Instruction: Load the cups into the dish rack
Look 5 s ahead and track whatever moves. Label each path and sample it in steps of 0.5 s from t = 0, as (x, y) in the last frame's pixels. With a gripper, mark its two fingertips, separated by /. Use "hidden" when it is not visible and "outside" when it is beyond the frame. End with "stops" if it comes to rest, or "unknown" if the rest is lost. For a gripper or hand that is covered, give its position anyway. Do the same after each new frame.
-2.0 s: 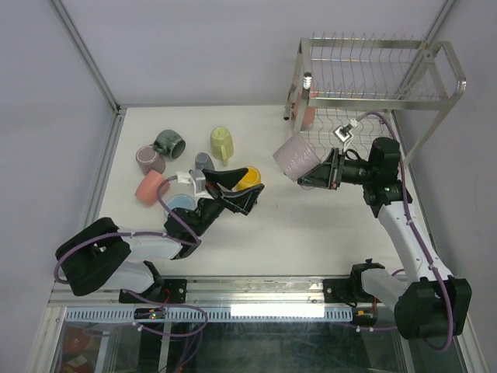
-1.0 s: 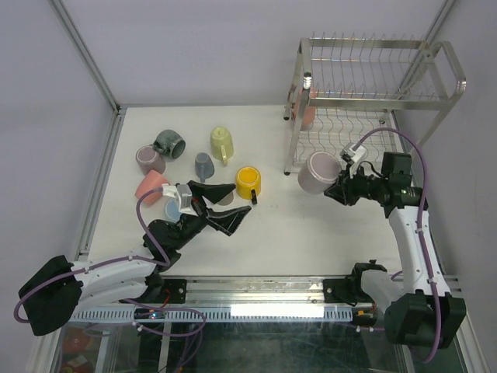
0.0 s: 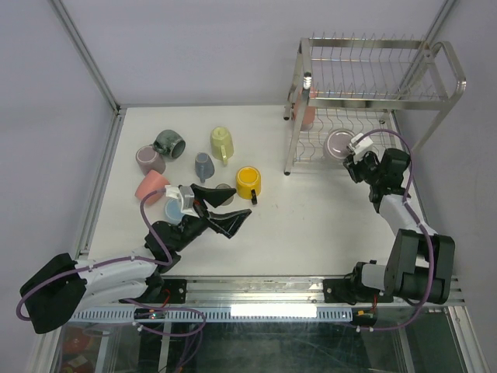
large lilac mug: (339, 146) (341, 140) (336, 127) (332, 119) (328, 116) (327, 114) (325, 111) stops
robot's right gripper: (345, 161)/(348, 159) (346, 156)/(349, 154) (342, 142)/(345, 140) (340, 132)/(343, 131) (332, 126)/(336, 125) (330, 124)/(333, 123) (326, 121)/(335, 119) (327, 117)/(338, 114) (333, 118)/(339, 117) (333, 117)/(336, 117) (332, 114)/(338, 113)

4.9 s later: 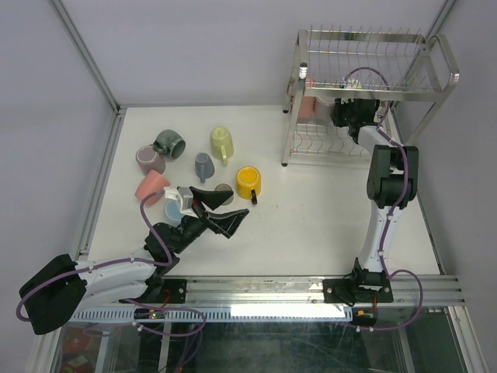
robot's right gripper: (332, 115)/(336, 114) (335, 115)/(345, 112) (335, 118)/(345, 115) (331, 120)/(336, 118) (318, 119)/(325, 117) (308, 116)/(316, 114) (304, 123)/(317, 119) (309, 131)/(321, 127) (314, 137)/(320, 135) (307, 140)/(307, 140) (304, 155)/(304, 155)

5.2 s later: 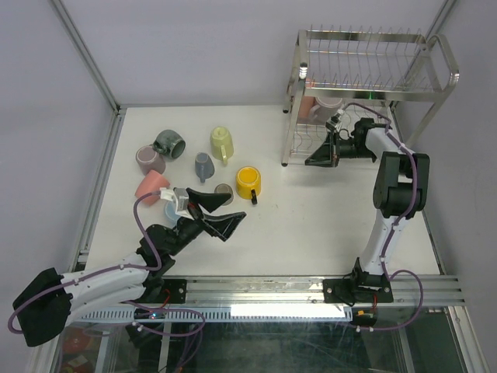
yellow mug with black handle: (248, 183) (248, 183) (248, 183) (248, 183) (248, 183) (248, 183) (248, 183) (248, 183) (248, 183) (251, 184) (260, 188)
robot's left gripper: (231, 194)/(244, 211) (228, 194)/(244, 210) (227, 194)/(244, 209) (227, 190)/(247, 202) (220, 185)/(242, 195) (228, 177)/(235, 179) (227, 168)/(236, 170) (230, 182)/(245, 186) (232, 169)/(235, 169) (235, 169)/(238, 170) (246, 178)/(249, 178)
robot's right gripper: (305, 163)/(305, 163) (307, 186)/(307, 186) (317, 181)/(318, 180) (312, 192)/(317, 177) (318, 206)/(324, 185) (320, 206)/(326, 186) (315, 210)/(319, 191) (308, 215)/(311, 198) (288, 207)/(294, 193) (261, 201)/(271, 190) (265, 199)/(275, 190)

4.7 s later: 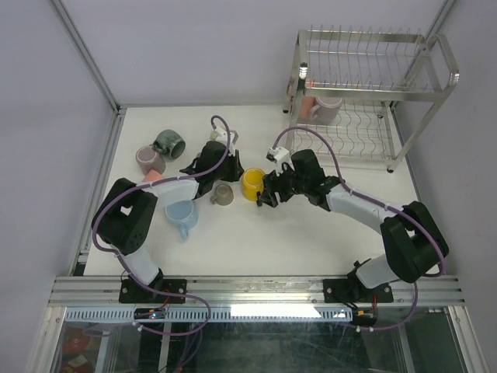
yellow mug with black handle: (254, 185) (265, 191) (269, 193) (270, 192) (274, 191) (289, 186) (314, 171) (339, 156) (352, 143) (356, 135) (356, 127)
robot's left gripper: (241, 171)/(244, 171) (252, 183)/(254, 184) (254, 188)/(257, 189) (244, 187)/(247, 188) (233, 185)/(240, 188) (224, 183)/(241, 192) (221, 183)/(237, 192) stops
robot's right gripper: (260, 199)/(271, 189) (267, 202)/(278, 193) (274, 203)/(283, 196) (276, 203)/(283, 198) (283, 202)/(285, 200) (296, 200)/(298, 198) (329, 194)/(330, 192) (357, 173)/(359, 171) (361, 155)/(363, 153) (365, 144)/(368, 142) (363, 142)/(366, 140)

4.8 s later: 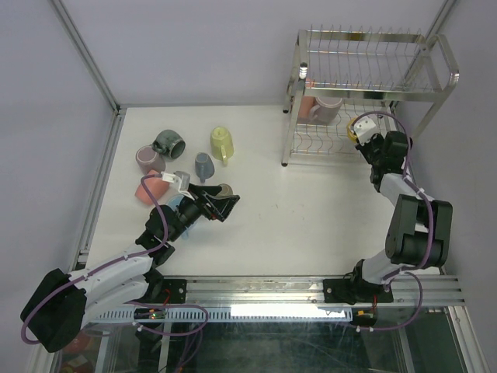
yellow mug with black handle: (358, 130) (355, 123) (351, 116) (352, 113) (356, 112) (355, 107) (354, 103) stops
robot's right gripper: (366, 143)/(369, 141) (363, 131)/(365, 129) (360, 123)/(363, 121) (359, 127)/(362, 126) (359, 126)/(361, 126) (355, 118)/(357, 119) (352, 114)/(355, 115) (349, 105)/(354, 107) stops

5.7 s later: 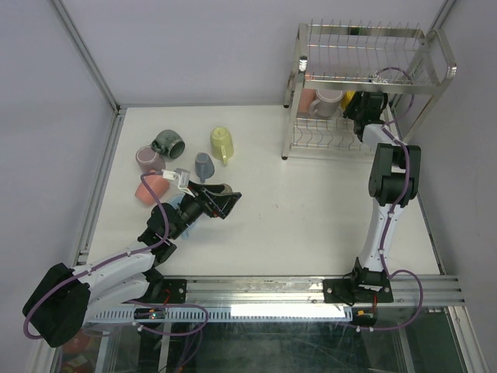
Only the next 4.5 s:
robot's right gripper: (349, 106)/(355, 109) (348, 101)/(353, 104) (345, 100)/(354, 105) (344, 109)/(357, 116) (355, 116)/(369, 122) (355, 114)/(368, 119) (344, 104)/(355, 110) (346, 103)/(355, 108) (345, 104)/(351, 108) (347, 108)/(349, 109)

